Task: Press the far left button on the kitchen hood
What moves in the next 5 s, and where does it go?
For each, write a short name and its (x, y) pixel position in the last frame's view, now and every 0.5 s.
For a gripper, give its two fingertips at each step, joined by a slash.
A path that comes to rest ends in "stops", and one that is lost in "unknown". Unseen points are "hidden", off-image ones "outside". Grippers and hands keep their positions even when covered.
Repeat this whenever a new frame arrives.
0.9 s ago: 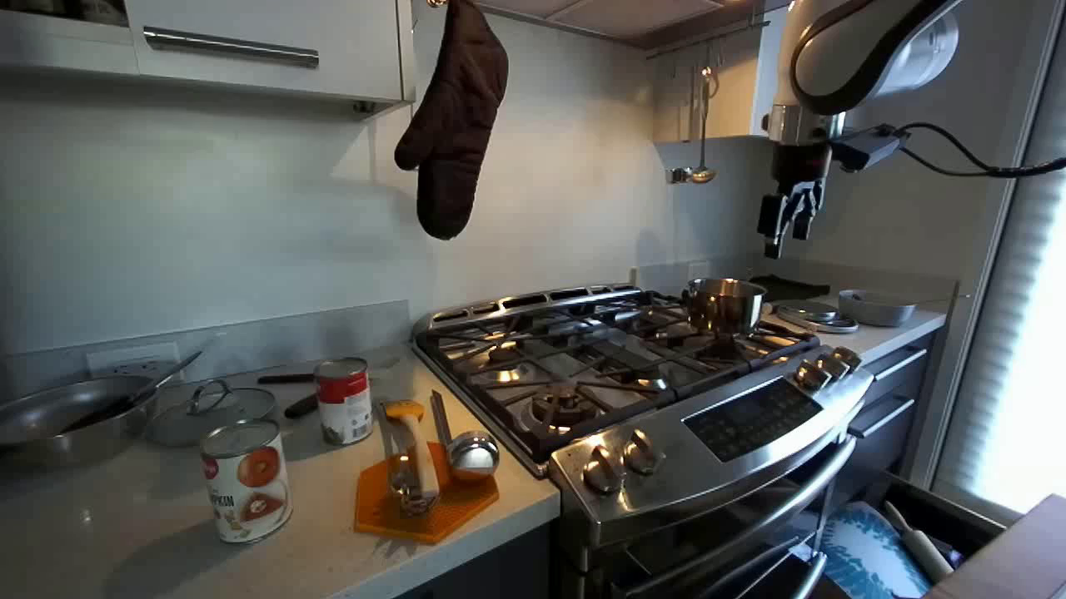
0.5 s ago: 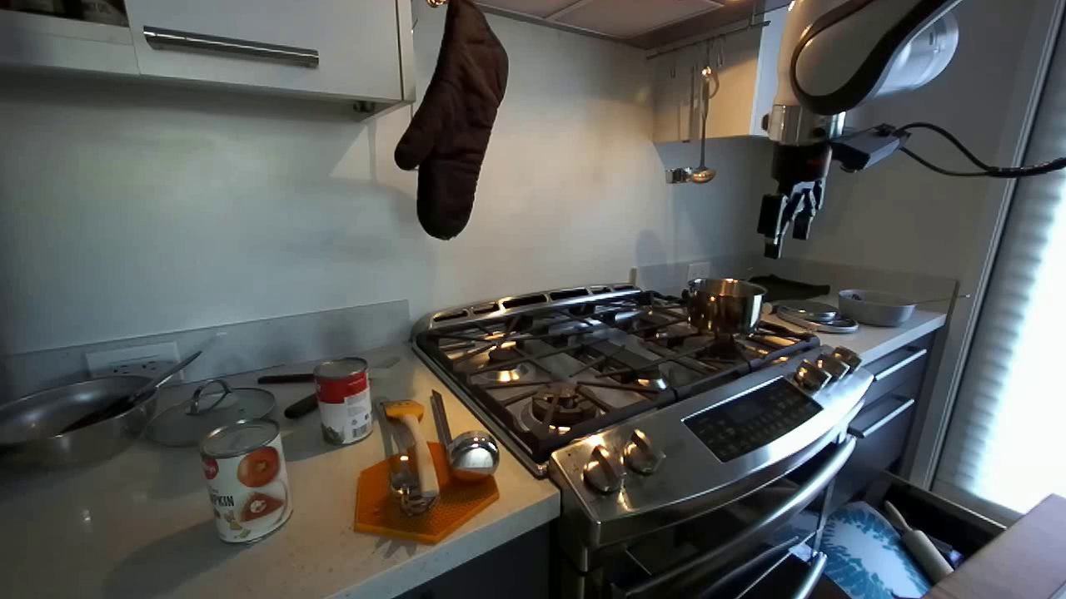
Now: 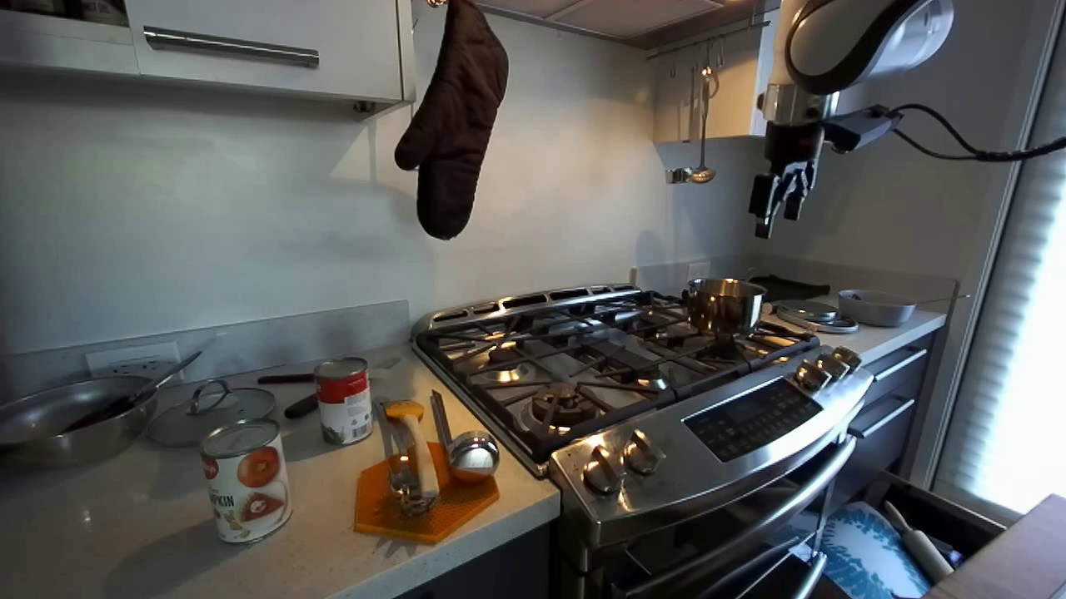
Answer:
gripper: (788, 219)/(762, 236) (785, 170)/(755, 183) (788, 139)/(756, 149) (782, 128)/(750, 138) (787, 23)/(750, 31) outside outside outside outside outside outside

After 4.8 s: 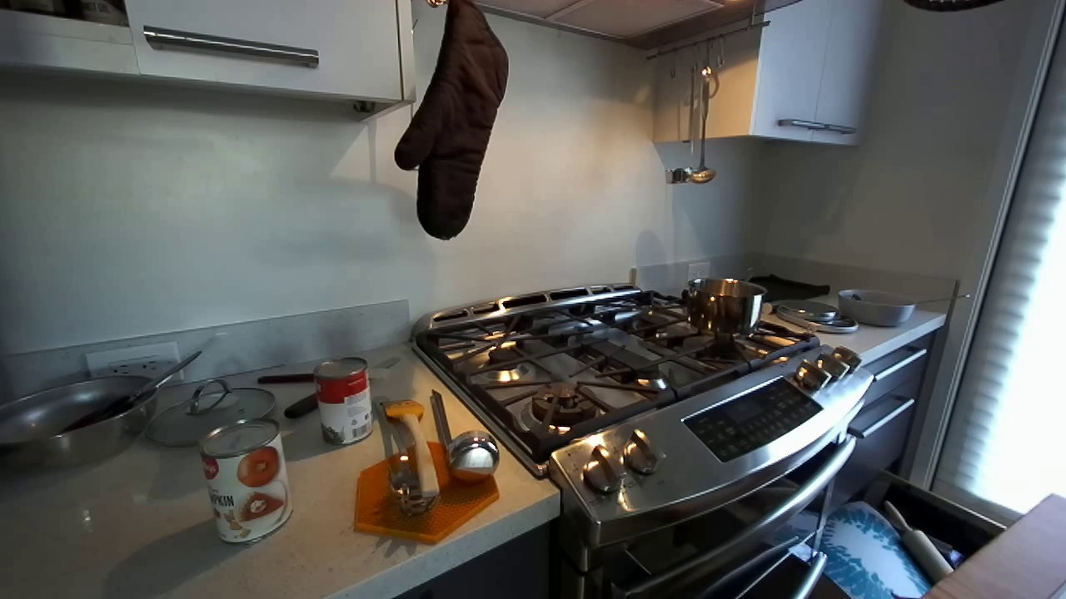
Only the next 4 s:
gripper: outside outside outside outside outside outside outside (809, 66)/(777, 51) (817, 124)/(778, 114)

